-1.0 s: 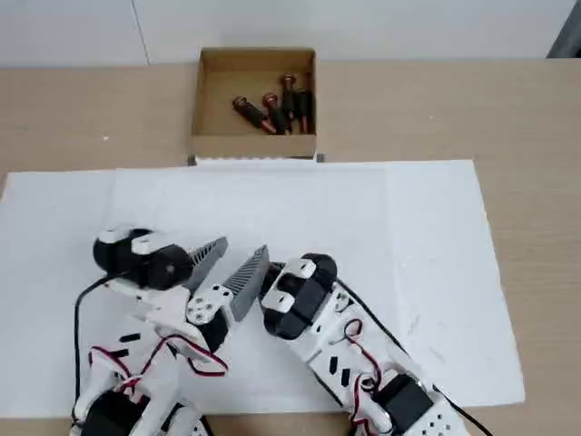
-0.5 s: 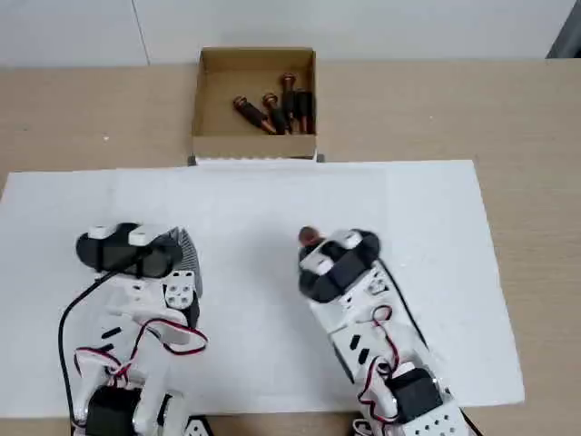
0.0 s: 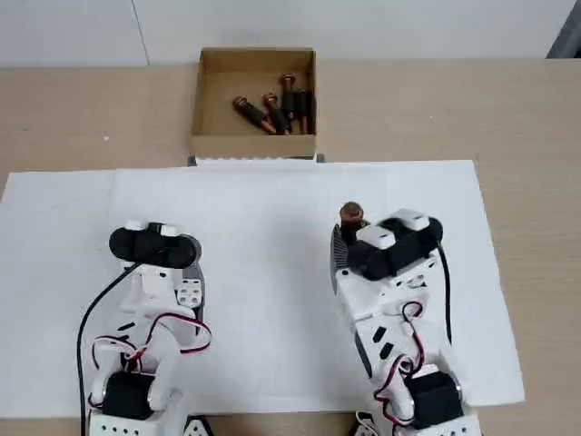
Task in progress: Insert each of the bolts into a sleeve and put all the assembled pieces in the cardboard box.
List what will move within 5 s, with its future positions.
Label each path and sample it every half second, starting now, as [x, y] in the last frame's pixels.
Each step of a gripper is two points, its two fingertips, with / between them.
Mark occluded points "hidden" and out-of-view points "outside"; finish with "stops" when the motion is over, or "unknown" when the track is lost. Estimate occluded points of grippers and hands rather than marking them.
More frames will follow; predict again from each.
copper bolt in black sleeve: [354, 232] [333, 172] [300, 107] hidden hidden [244, 125] [248, 134] stops
left gripper: [183, 236]/[192, 237] [193, 241]/[201, 243] stops
right gripper: [338, 225]/[364, 222] [318, 168]/[342, 161] [288, 106]/[309, 98] [261, 102]/[280, 90] [235, 111]/[251, 96] [233, 106]/[262, 76] [238, 84]/[263, 58] [288, 65]/[315, 42] [364, 47]/[385, 32] [418, 83]/[438, 72] [451, 130]/[471, 123]

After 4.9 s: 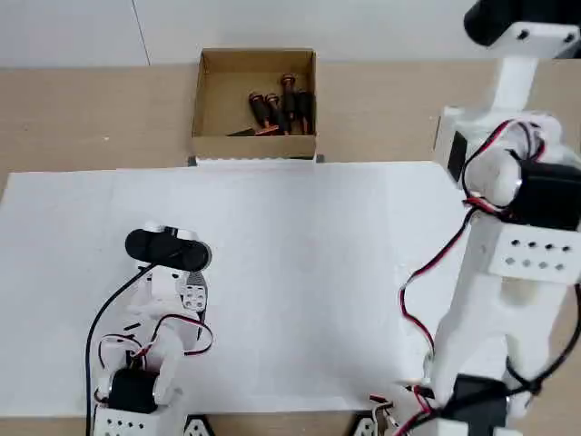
right gripper: [457, 123]/[478, 114] [429, 162]/[446, 155] [402, 201]/[415, 196] [374, 240]/[384, 236] [367, 244]/[377, 240] [362, 247]/[371, 243] stops

